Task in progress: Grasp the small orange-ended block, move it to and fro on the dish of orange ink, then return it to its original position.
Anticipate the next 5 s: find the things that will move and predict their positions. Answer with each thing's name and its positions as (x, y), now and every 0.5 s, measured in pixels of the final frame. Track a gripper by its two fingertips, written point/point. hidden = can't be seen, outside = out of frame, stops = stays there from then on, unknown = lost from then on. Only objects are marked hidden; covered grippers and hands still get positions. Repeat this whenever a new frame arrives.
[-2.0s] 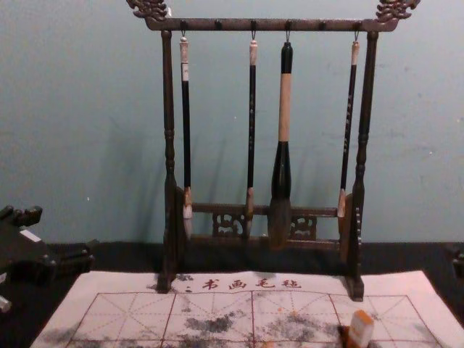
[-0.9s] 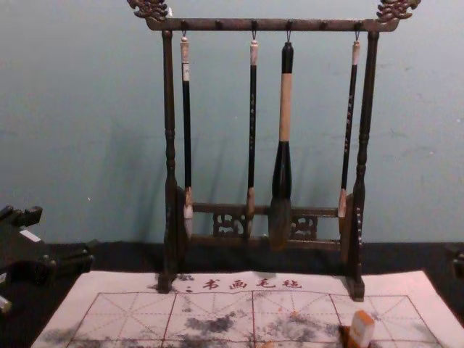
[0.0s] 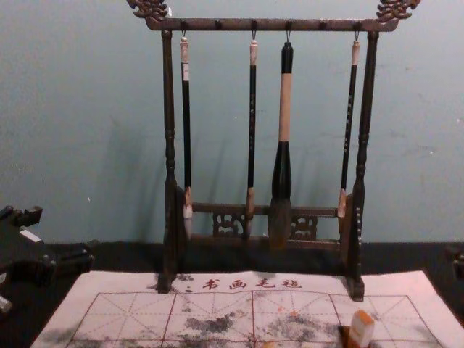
orange-ended ink block: (358, 339) (358, 339) (358, 339) (358, 339) (358, 339) (358, 339) (359, 339) (353, 303) (348, 267) (332, 247) (283, 289)
robot's right gripper: (450, 251)/outside (445, 319)/outside outside/(438, 324) (336, 344)/(388, 311) (328, 338)/(380, 307) (331, 335)/(376, 309) (346, 327)/(365, 316) (353, 323)/(360, 319) (351, 278)/(358, 275) (325, 219)/(331, 216) (273, 274)/(279, 270)

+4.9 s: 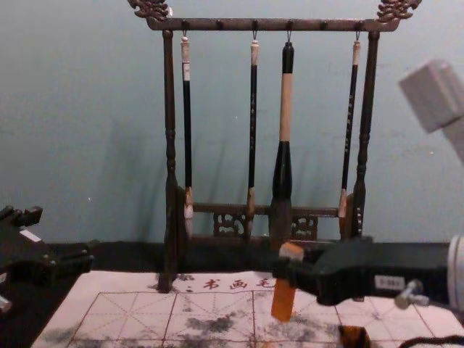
orange-ended ink block: (286, 282) (268, 315) (265, 321) (262, 327) (266, 330) (277, 338) (273, 346) (251, 347) (242, 340) (244, 336) (263, 333)
robot's right gripper: (279, 262)/(285, 258) (259, 296)/(265, 292) (249, 314)/(255, 309) (248, 316)/(254, 311) (255, 313)/(261, 309) (269, 324)/(275, 319) (263, 338)/(268, 332) (236, 343)/(242, 338) (220, 334)/(226, 329) (235, 319)/(240, 314) (255, 318)/(260, 313)

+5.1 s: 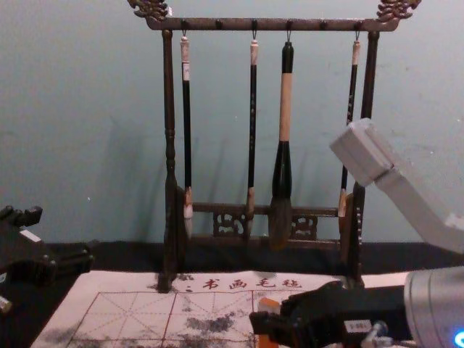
orange-ended ink block: (267, 333) (270, 339) (254, 347) (238, 346) (243, 335) (262, 332) (271, 341) (254, 347) (242, 343) (249, 334) (256, 325)
robot's right gripper: (258, 319)/(263, 314) (260, 327)/(265, 321) (243, 342)/(248, 336) (224, 336)/(230, 331) (232, 318)/(238, 313) (254, 316)/(259, 311) (264, 328)/(269, 323) (243, 340)/(249, 334) (222, 333)/(228, 327) (231, 317)/(237, 312) (246, 314)/(251, 309)

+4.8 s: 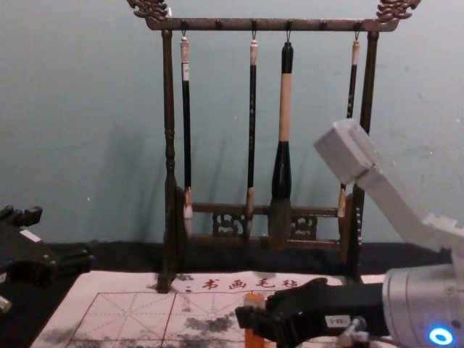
orange-ended ink block: (254, 328) (262, 316) (311, 255) (355, 261) (368, 294) (365, 311) (362, 320) (359, 329) (355, 331) (351, 333) (354, 337)
robot's right gripper: (243, 313)/(249, 308) (249, 298)/(255, 294) (292, 221)/(299, 218) (355, 238)/(362, 235) (359, 276)/(366, 273) (357, 288)/(364, 284) (355, 301)/(362, 297) (351, 312)/(358, 309) (344, 316)/(351, 312) (344, 316)/(351, 312) (330, 321)/(360, 305)

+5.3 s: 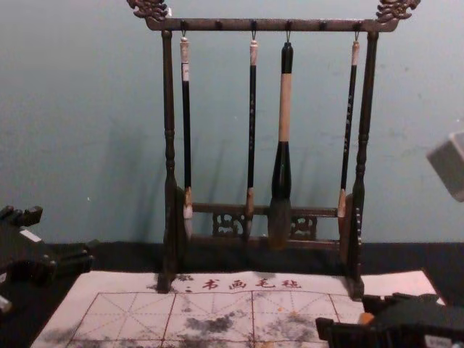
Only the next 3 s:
robot's right gripper: (324, 324)/(365, 302) (320, 291)/(373, 266) (396, 223)/(460, 202) (408, 278)/outside (407, 274)/outside stops

